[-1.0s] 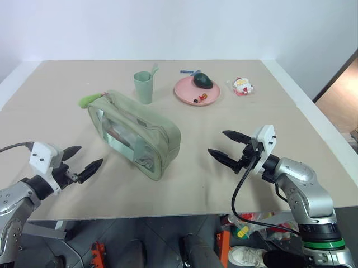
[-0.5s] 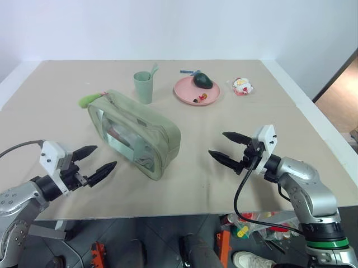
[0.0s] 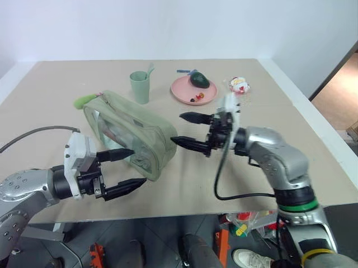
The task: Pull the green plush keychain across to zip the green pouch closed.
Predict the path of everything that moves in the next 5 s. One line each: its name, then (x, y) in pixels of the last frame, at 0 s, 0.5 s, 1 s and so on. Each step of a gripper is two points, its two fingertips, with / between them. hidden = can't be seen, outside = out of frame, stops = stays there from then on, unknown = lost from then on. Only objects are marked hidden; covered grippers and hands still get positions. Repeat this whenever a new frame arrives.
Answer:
green pouch: (131, 135) (131, 133) (143, 134) (161, 127) (162, 127) (162, 127) (160, 126) (163, 126) (169, 128) stops
green plush keychain: (85, 101) (86, 99) (95, 105) (112, 108) (113, 108) (113, 108) (110, 108) (111, 118) (119, 120) (119, 120) (127, 116)
left gripper: (135, 152)/(147, 179) (133, 154)/(145, 180) (134, 153)/(148, 179) (139, 154)/(153, 180) (147, 156)/(158, 185) (148, 154)/(158, 182) (148, 156)/(159, 184) (147, 157)/(158, 185) (144, 150)/(158, 177) (109, 128)/(127, 140) (111, 115)/(125, 124)
right gripper: (179, 116)/(170, 138) (173, 122)/(166, 130) (184, 120)/(179, 128) (202, 102)/(200, 115) (220, 106)/(210, 126) (208, 119)/(199, 131) (204, 120)/(198, 125) (210, 116)/(205, 121) (215, 118)/(211, 123) stops

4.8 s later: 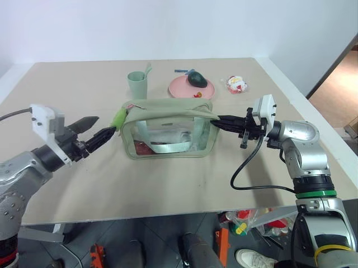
green pouch: (169, 128) (170, 129) (171, 129) (171, 130) (172, 130) (172, 130) (173, 130) (175, 130) (176, 130) (177, 128) (179, 126)
green plush keychain: (119, 119) (139, 112) (159, 105) (160, 104) (158, 104) (158, 104) (157, 104) (156, 103) (158, 103) (182, 89) (219, 84)
left gripper: (99, 117)/(116, 127) (128, 112)/(139, 119) (157, 107)/(161, 111) (151, 99)/(159, 113) (139, 103)/(149, 118) (134, 118)/(140, 124) (133, 121)/(137, 124) (134, 121)/(138, 124) (135, 121)/(140, 124) (137, 119)/(141, 121) (138, 115)/(143, 118)
right gripper: (214, 116)/(210, 121) (215, 117)/(211, 122) (216, 118)/(212, 124) (217, 119)/(213, 125) (218, 119)/(213, 126) (218, 119)/(213, 129) (185, 97)/(181, 124) (157, 89)/(152, 117) (151, 98)/(147, 110) (176, 84)/(174, 90) (216, 76)/(213, 82)

